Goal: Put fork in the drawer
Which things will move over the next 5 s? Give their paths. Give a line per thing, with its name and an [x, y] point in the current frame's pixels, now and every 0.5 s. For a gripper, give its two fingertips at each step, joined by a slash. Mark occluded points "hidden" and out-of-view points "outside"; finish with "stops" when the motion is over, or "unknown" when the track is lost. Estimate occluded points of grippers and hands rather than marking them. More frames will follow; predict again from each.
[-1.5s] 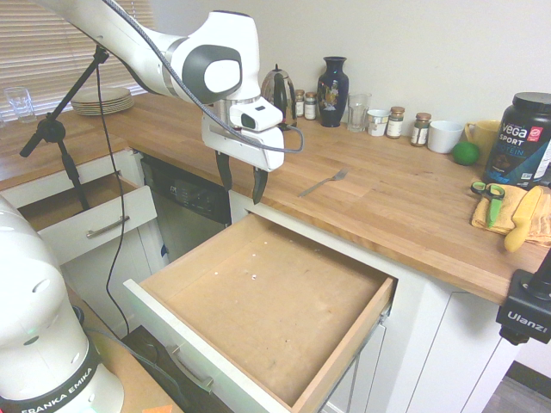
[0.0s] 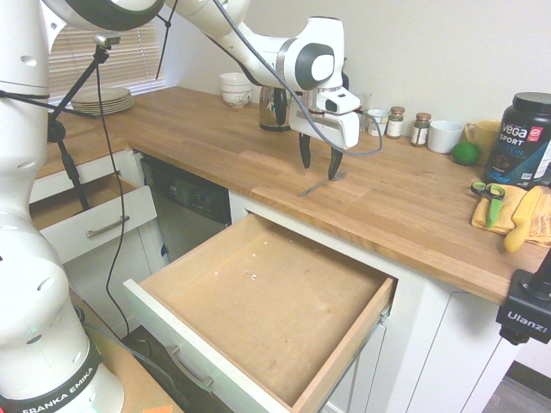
metal fork: [325, 182] [325, 182] [325, 182] [325, 182] [325, 182] [328, 184] [326, 181] [321, 169] [304, 162] [278, 175] [261, 209]
gripper: [331, 175]/[309, 165] [337, 180]/[316, 170] [340, 182]/[319, 171] [338, 183]/[318, 173] [336, 184]/[326, 178] [333, 182]/[331, 181] [331, 179]/[331, 179] [329, 163]/[329, 163] [315, 156]/[315, 156] [283, 176]/[283, 176] [268, 207]/[268, 207]

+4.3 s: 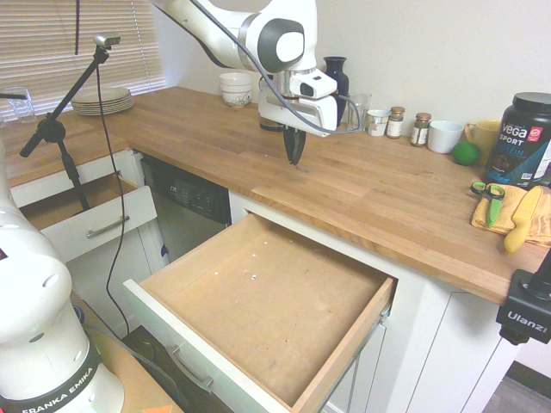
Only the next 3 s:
metal fork: [288, 163] [263, 194] [257, 233] [257, 275] [254, 294] [252, 303] [250, 307]
gripper: [296, 162]/[296, 162] [271, 192]/[271, 192] [264, 232]/[264, 232] [263, 272]/[263, 272] [258, 293]/[258, 293] stops

